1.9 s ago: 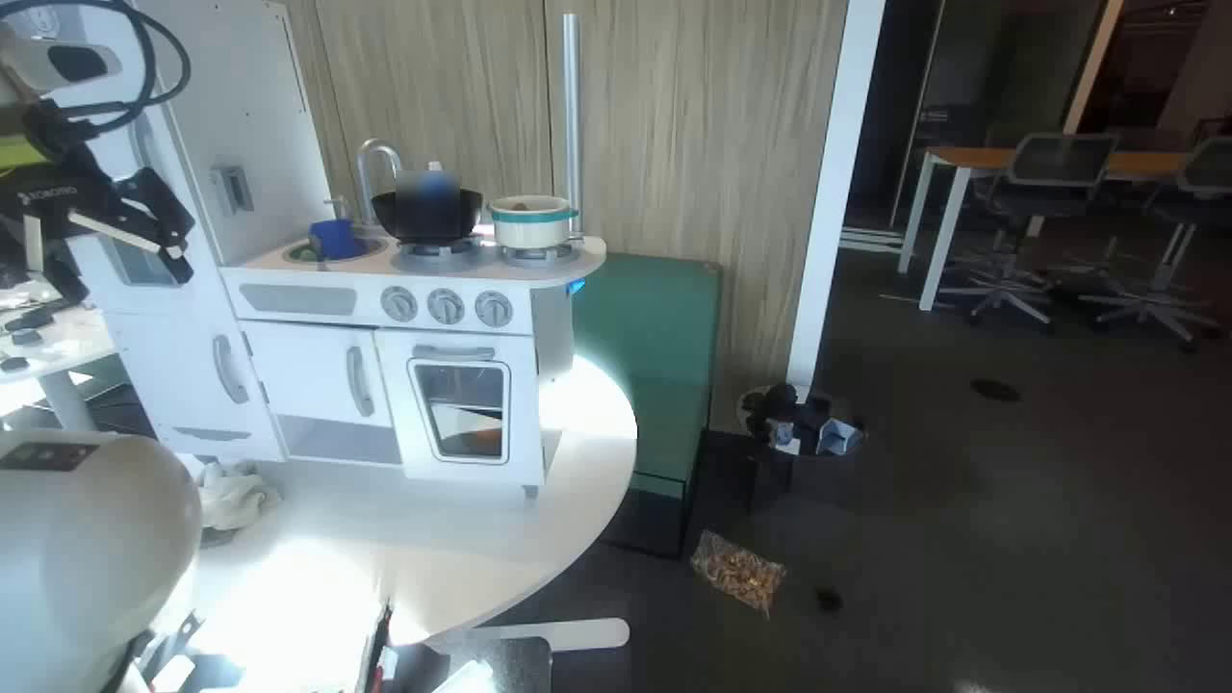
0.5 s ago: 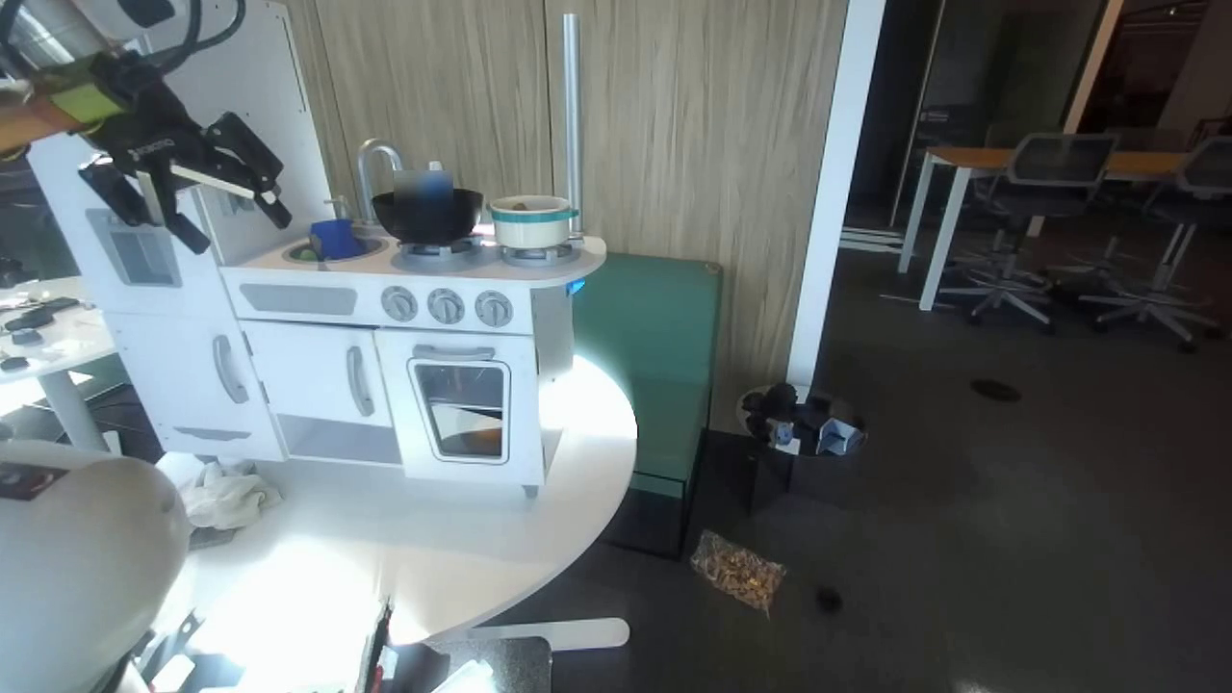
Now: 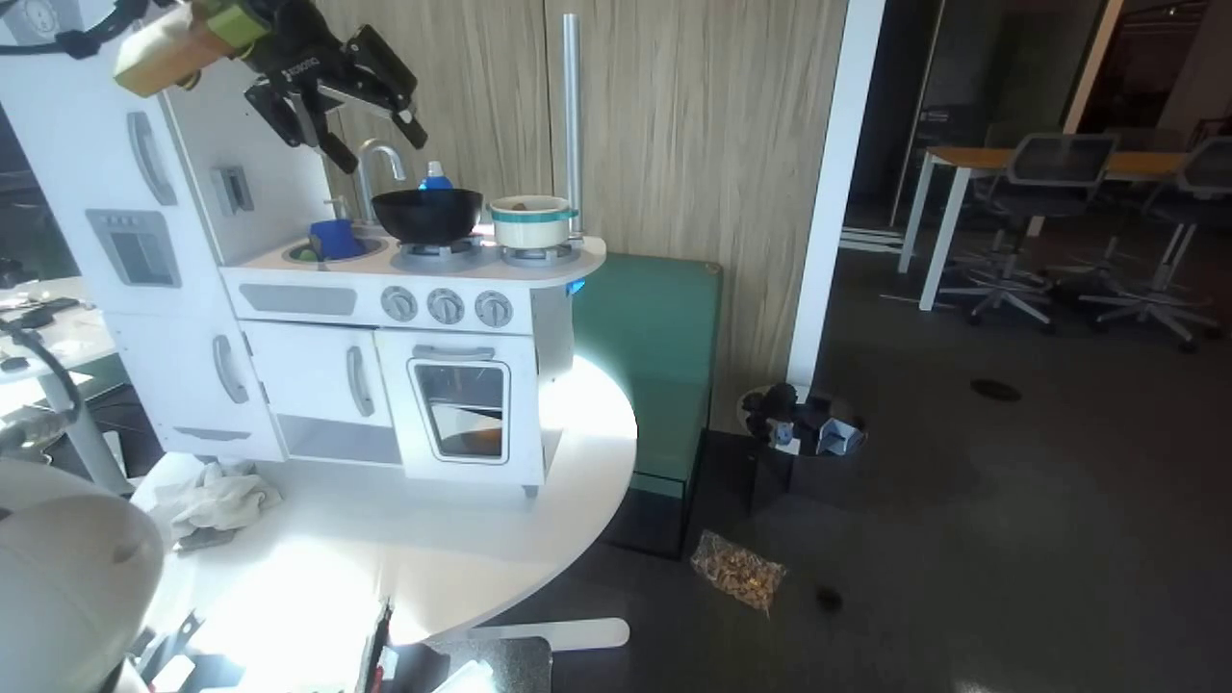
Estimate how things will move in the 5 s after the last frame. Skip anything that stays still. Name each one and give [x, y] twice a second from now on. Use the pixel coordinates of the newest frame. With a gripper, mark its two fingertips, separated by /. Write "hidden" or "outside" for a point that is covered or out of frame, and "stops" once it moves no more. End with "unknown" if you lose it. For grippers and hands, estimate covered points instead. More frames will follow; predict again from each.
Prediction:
gripper: [420, 143]/[356, 169] [512, 139]/[451, 156] [557, 148]/[499, 163] [569, 152]/[512, 164] [570, 127]/[516, 141] [587, 149]/[532, 156] [582, 150]/[526, 148] [585, 148]/[531, 146] [486, 132]/[433, 128] stops

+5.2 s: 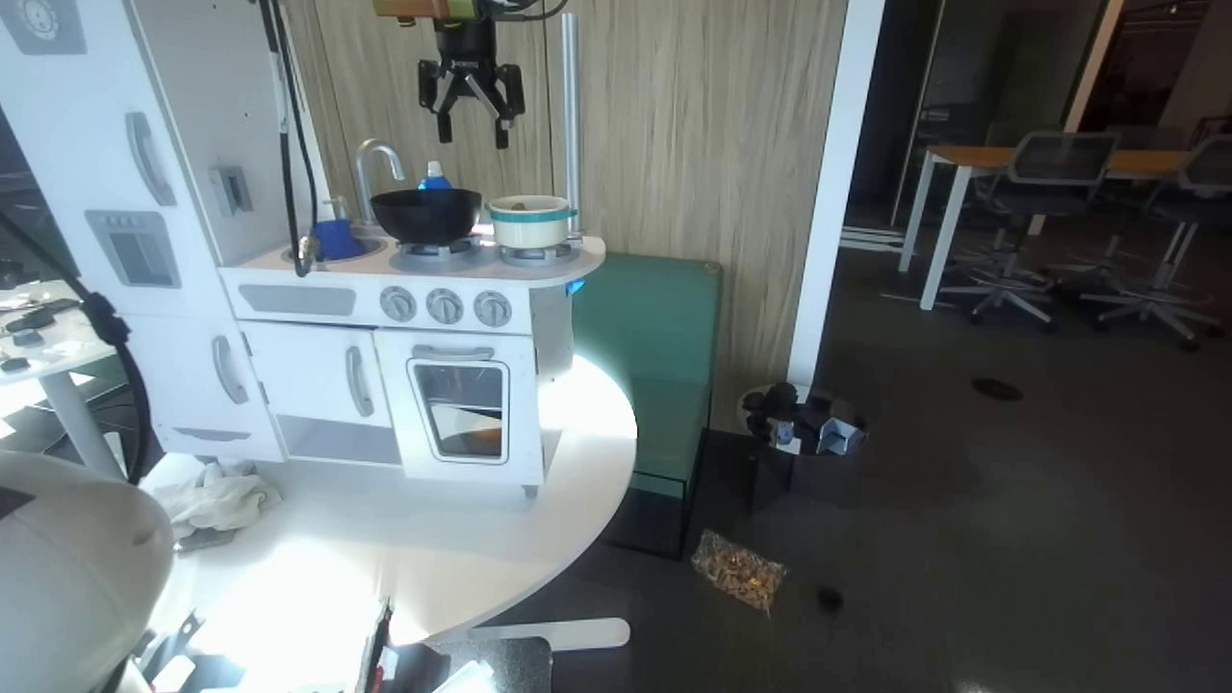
gripper: [502, 148]/[450, 144] [567, 182]/[512, 176] [597, 208]/[540, 201] [592, 209]/[537, 198] [598, 222]/[546, 210] [581, 207]/[558, 201] [582, 209]/[562, 204] [597, 210]/[549, 198] [594, 223]/[552, 212] [577, 223]/[565, 220] [575, 218]/[572, 218]

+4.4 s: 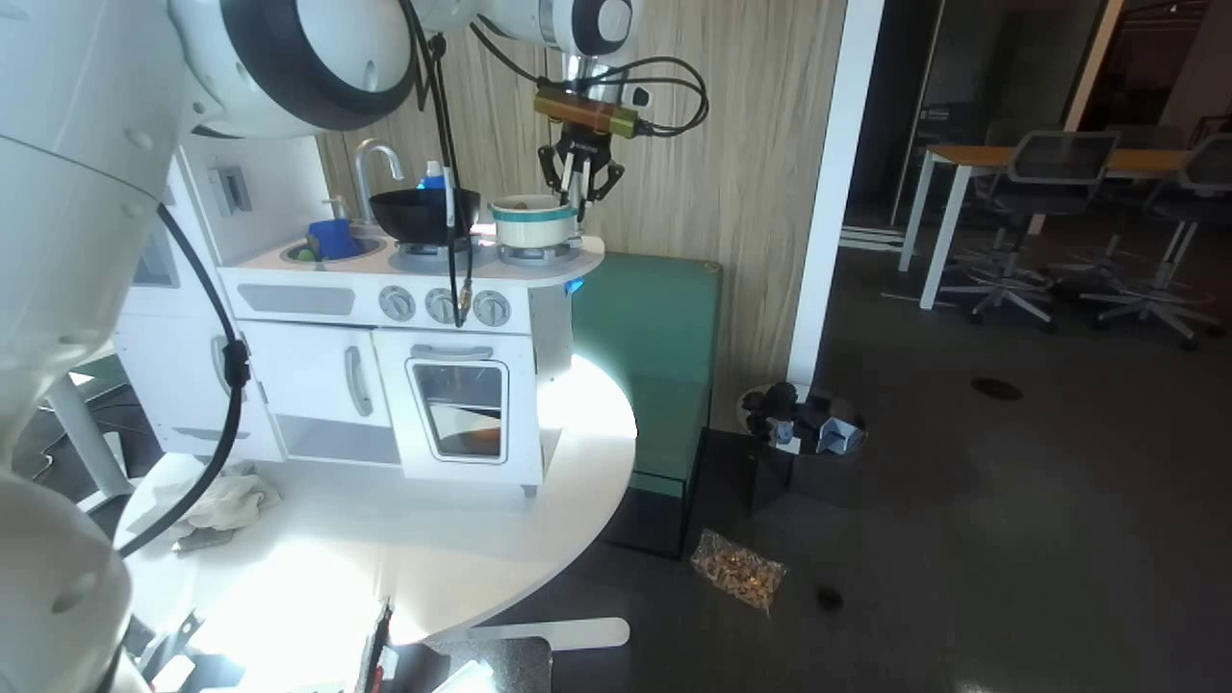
white bowl with teal stripe: [535, 219] [542, 206] [548, 192] [539, 174] [519, 153] [499, 131] [485, 131] [473, 137] [456, 136] [434, 124] [424, 122]
gripper: [581, 223]/[563, 218] [574, 220]/[571, 219] [589, 204]/[586, 204] [584, 137]/[581, 138] [555, 78]/[552, 79] [536, 101]/[533, 103] [495, 105]/[492, 107] [484, 108]/[483, 110] [475, 100]/[474, 103] [452, 92]/[450, 95] [440, 78]/[439, 80]

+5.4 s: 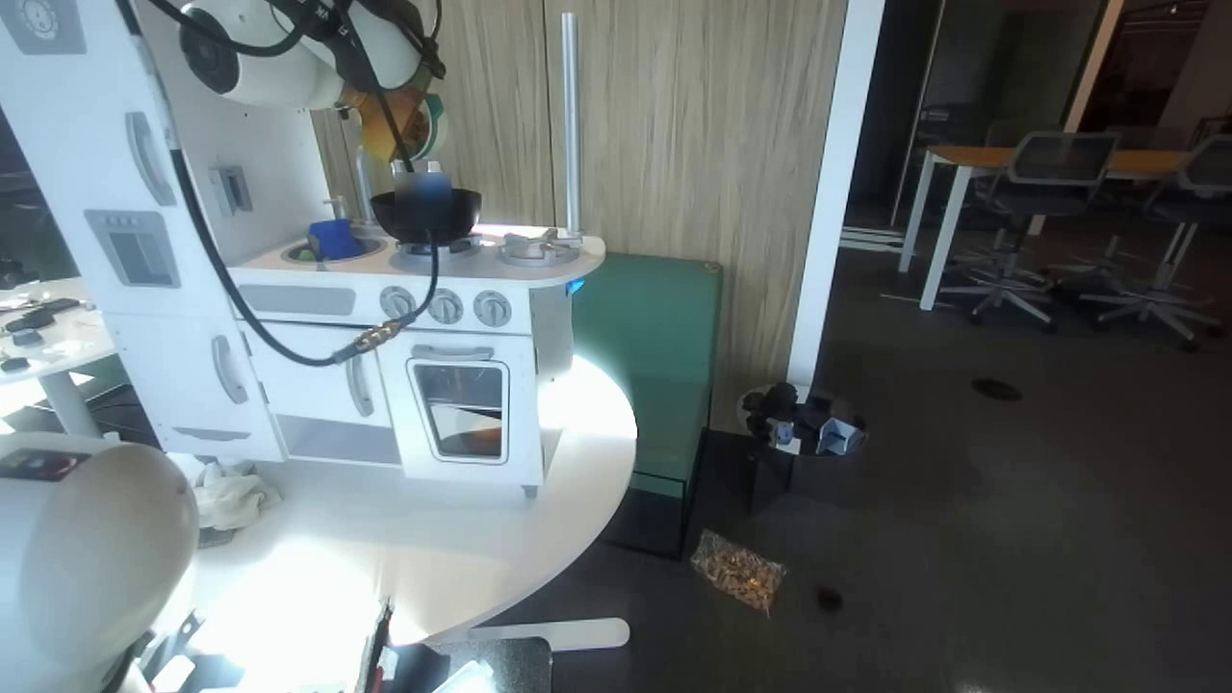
white bowl with teal stripe: [404, 123] [395, 121] [417, 135] [421, 144] [402, 125] [407, 122] [426, 125] [439, 130] [411, 106] [422, 115] [424, 122]
gripper: [418, 85]/[416, 88] [401, 80]/[400, 83] [430, 98]/[429, 101] [417, 99]/[416, 102] [389, 79]/[388, 82] [402, 81]/[401, 84] [433, 93]/[433, 96] [442, 100]/[441, 103] [408, 68]/[407, 71] [415, 81]/[415, 84] [421, 86]/[421, 89]

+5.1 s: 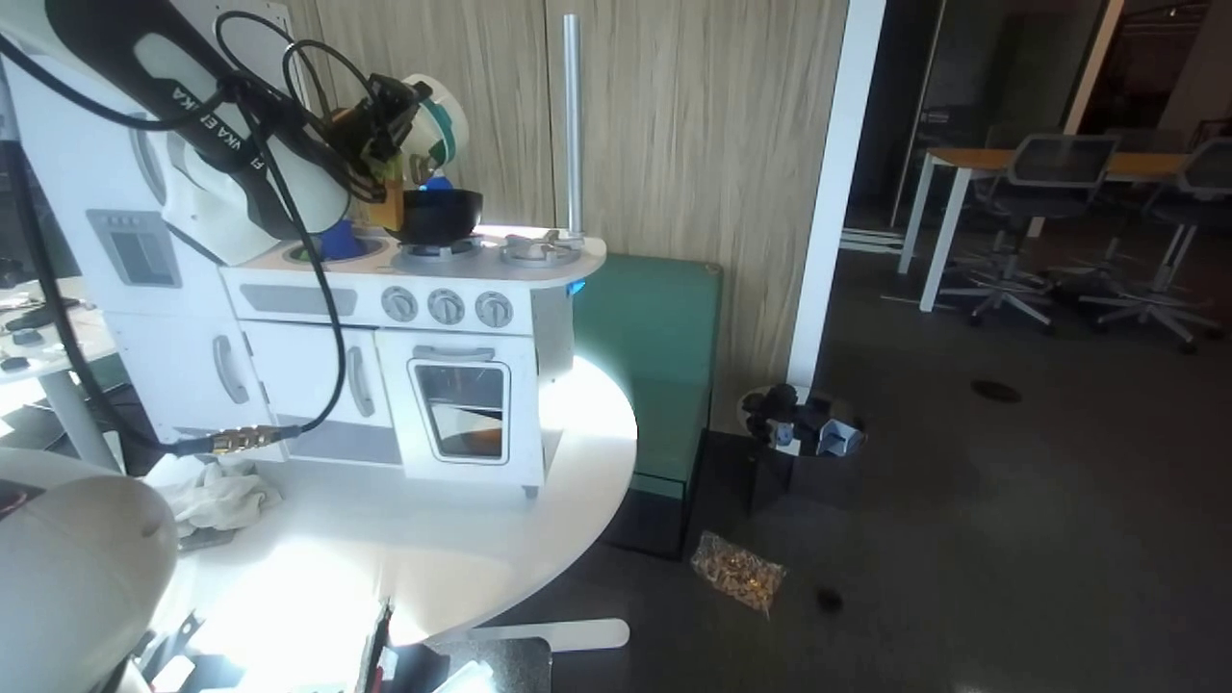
white bowl with teal stripe: [424, 123] [463, 147] [495, 120] [527, 89] [542, 129] [516, 98] [518, 100] [535, 128] [542, 163] [540, 192] [534, 206]
gripper: [420, 87]/[420, 89] [462, 109]/[462, 112] [516, 111]/[514, 113] [557, 23]/[555, 25] [574, 110]/[572, 112] [548, 92]/[545, 93] [568, 76]/[565, 77] [577, 120]/[574, 121] [586, 158]/[583, 158] [581, 191]/[578, 192] [575, 203]/[572, 203]

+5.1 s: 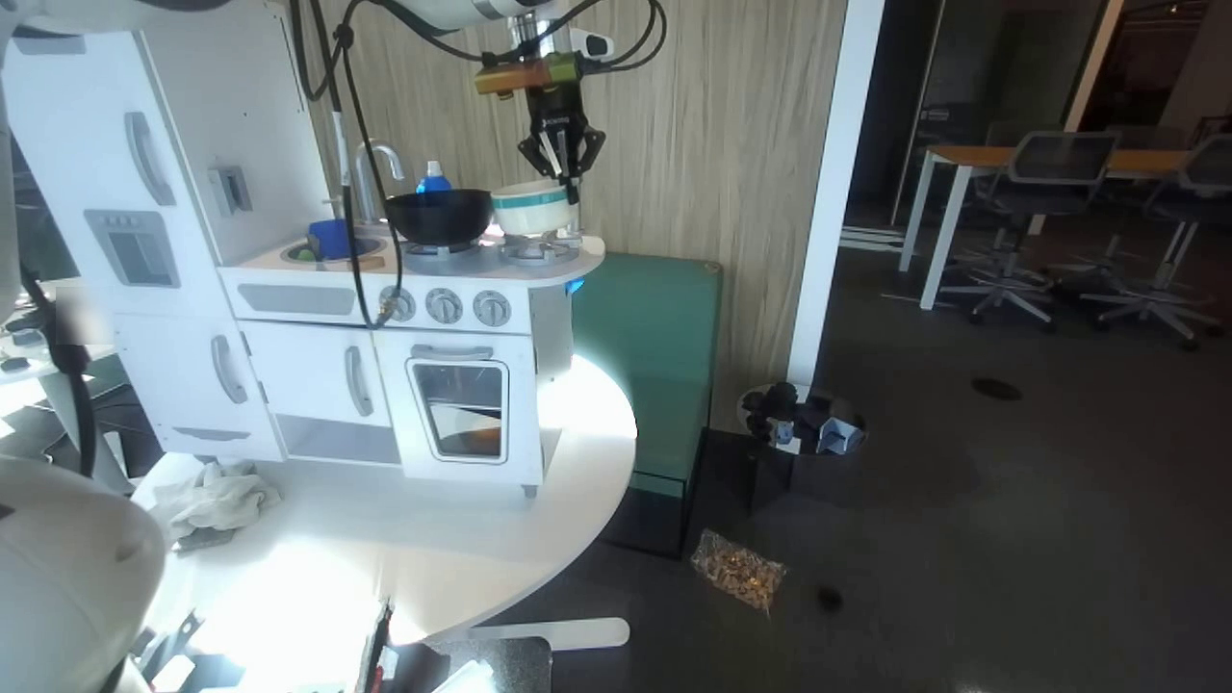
gripper: [574, 204]/[571, 204] [569, 208]/[566, 208] [565, 207]/[562, 208] [563, 209]/[561, 209] [573, 212]/[556, 214] [589, 198]/[543, 204] [577, 131]/[523, 142] [515, 114]/[459, 124] [477, 109]/[419, 119] [473, 125]/[414, 133] [400, 166]/[339, 172]

